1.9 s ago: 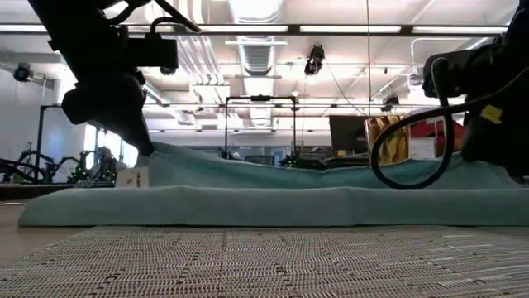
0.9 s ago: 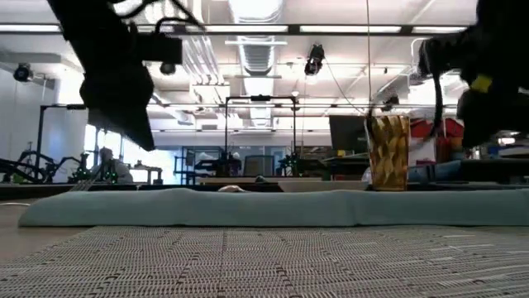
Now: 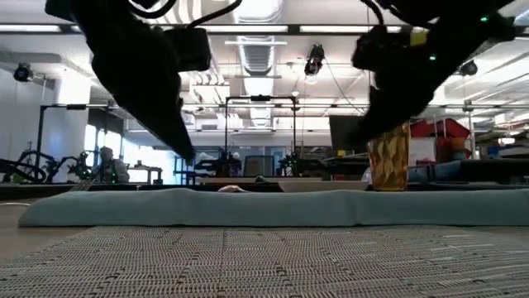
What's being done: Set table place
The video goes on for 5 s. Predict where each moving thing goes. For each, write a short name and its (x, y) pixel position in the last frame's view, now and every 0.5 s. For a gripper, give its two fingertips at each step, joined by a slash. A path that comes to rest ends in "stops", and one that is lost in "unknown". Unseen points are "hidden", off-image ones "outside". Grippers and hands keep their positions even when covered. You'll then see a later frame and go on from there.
left gripper: (188, 161)/(194, 156) (184, 163)/(189, 159) (209, 158)/(216, 154) (172, 174)/(187, 170) (147, 186)/(168, 183) (138, 194)/(161, 190) (135, 198)/(159, 193) stops
right gripper: (352, 147)/(346, 142) (350, 160)/(344, 155) (394, 139)/(388, 135) (451, 142)/(433, 147) (489, 152)/(462, 160) (500, 175)/(467, 175) (497, 188)/(465, 184) (505, 190)/(470, 186) (513, 191)/(475, 188) (518, 196)/(480, 192) (519, 197)/(485, 194)

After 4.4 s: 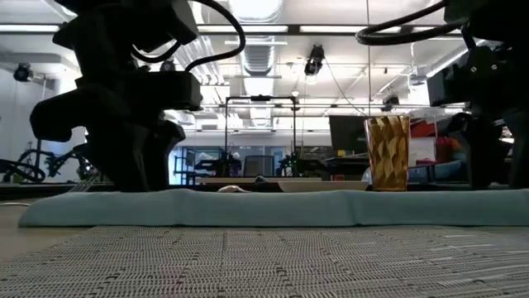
light teal cloth napkin: (281, 208) (281, 208) (281, 208) (291, 199) (301, 190) (313, 141) (306, 125) (285, 132) (270, 157) (275, 206) (277, 214)
left gripper: (139, 199)/(160, 195) (138, 199)/(156, 195) (140, 200)/(154, 197) (143, 185)/(153, 181) (146, 170)/(152, 165) (153, 106)/(159, 101) (137, 72)/(146, 66) (106, 57)/(121, 49) (92, 87)/(109, 78) (95, 187)/(108, 180) (157, 144)/(169, 138)
right gripper: (517, 195)/(479, 192) (521, 197)/(484, 194) (514, 198)/(486, 195) (503, 190)/(486, 186) (493, 182)/(486, 177) (474, 116)/(468, 111) (483, 89)/(478, 84) (508, 88)/(506, 82) (527, 116)/(527, 110) (527, 181)/(527, 174) (527, 164)/(527, 157)

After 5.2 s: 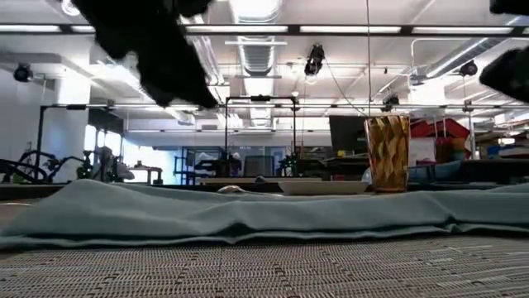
light teal cloth napkin: (277, 215) (274, 219) (268, 218) (264, 217) (261, 216) stops
grey woven placemat: (302, 247) (298, 249) (289, 248) (278, 249) (273, 248) (270, 248) stops
left gripper: (207, 108)/(217, 103) (151, 225)/(174, 215) (146, 209)/(166, 199) (205, 147)/(213, 141) (216, 171)/(224, 165) (224, 178)/(233, 171) (231, 176)/(240, 167) (235, 170)/(244, 162) (274, 179)/(285, 168) (267, 205)/(278, 194) (332, 166)/(342, 154)
right gripper: (527, 149)/(527, 142) (527, 211)/(527, 203) outside outside outside outside outside outside outside outside outside

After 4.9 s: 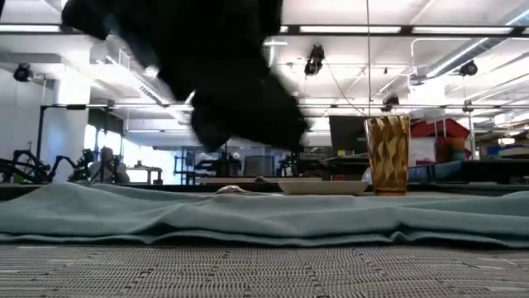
left gripper: (295, 152)/(305, 141) (478, 221)/(490, 205) (486, 224)/(517, 214) (493, 191)/(510, 178) (486, 191)/(499, 180) (474, 201)/(486, 193) (461, 210)/(473, 205) (459, 212)/(470, 208) (447, 197)/(461, 191) (399, 139)/(423, 126) (401, 148)/(427, 133)

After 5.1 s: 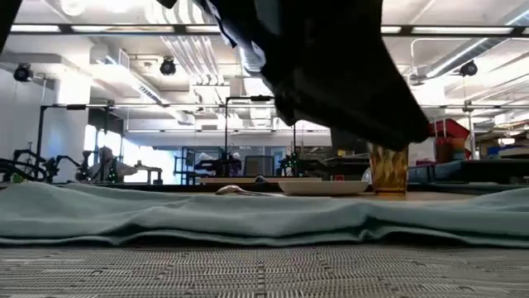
light teal cloth napkin: (256, 219) (255, 218) (255, 218) (253, 217) (252, 216) (252, 216) (252, 215) (254, 215) (273, 211) (277, 214) (285, 214)
grey woven placemat: (256, 248) (254, 248) (254, 248) (246, 248) (240, 247) (238, 247) (236, 247) (236, 247) (236, 247) (258, 250) (264, 251)
left gripper: (401, 150)/(428, 135) (460, 193)/(474, 186) (465, 214)/(479, 209) (468, 213)/(482, 208) (470, 212)/(484, 208) (470, 214)/(485, 209) (471, 215)/(485, 211) (466, 208)/(481, 204) (417, 147)/(439, 137) (393, 180)/(407, 173) (400, 205)/(412, 196)

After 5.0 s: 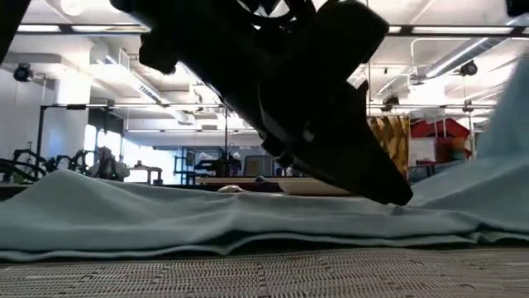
light teal cloth napkin: (285, 214) (287, 203) (289, 193) (275, 192) (251, 198) (227, 204) (209, 208) (192, 211) (182, 213) (170, 214) (165, 214)
left gripper: (400, 205)/(412, 196) (282, 208)/(298, 200) (163, 211)/(184, 204) (101, 178)/(133, 170) (76, 121)/(122, 111) (51, 64)/(112, 51) (49, 152)/(93, 144) (47, 224)/(77, 218) (40, 225)/(68, 219) (27, 184)/(50, 182) (4, 217)/(23, 211)
right gripper: outside outside (253, 58)/(260, 66) (229, 48)/(243, 68) (190, 30)/(214, 70) (151, 13)/(185, 73) (241, 100)/(252, 123) (309, 170)/(302, 165) (292, 176)/(285, 169) (282, 171)/(275, 164) (280, 178)/(273, 171)

